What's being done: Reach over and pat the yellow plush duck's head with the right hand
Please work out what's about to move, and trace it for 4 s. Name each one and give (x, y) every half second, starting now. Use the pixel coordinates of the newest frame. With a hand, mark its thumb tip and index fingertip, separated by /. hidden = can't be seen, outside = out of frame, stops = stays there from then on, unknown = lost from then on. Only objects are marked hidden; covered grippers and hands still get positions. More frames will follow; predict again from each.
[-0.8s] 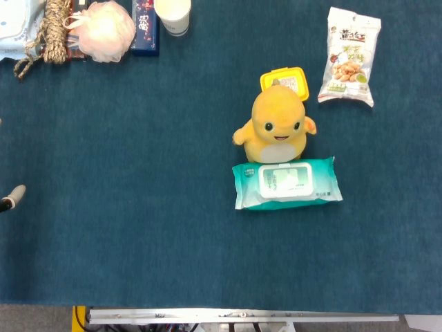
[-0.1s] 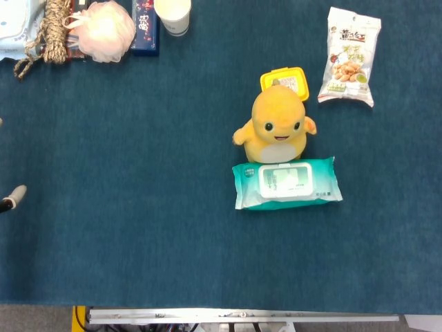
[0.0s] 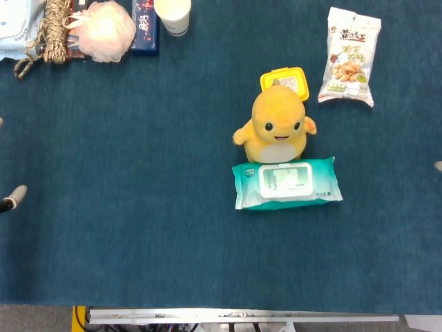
left robot hand: (25, 187)/(1, 122) (22, 189)/(1, 123) (19, 190)/(0, 125) (16, 191)/(0, 126) stops
right robot hand: (441, 232)/(436, 165) (368, 189)/(358, 119) (301, 155)/(287, 84) (270, 155)/(252, 88) (259, 150)/(243, 87) (261, 144)/(246, 82) (256, 149)/(239, 85) (256, 146)/(240, 84) (271, 127)/(259, 63)

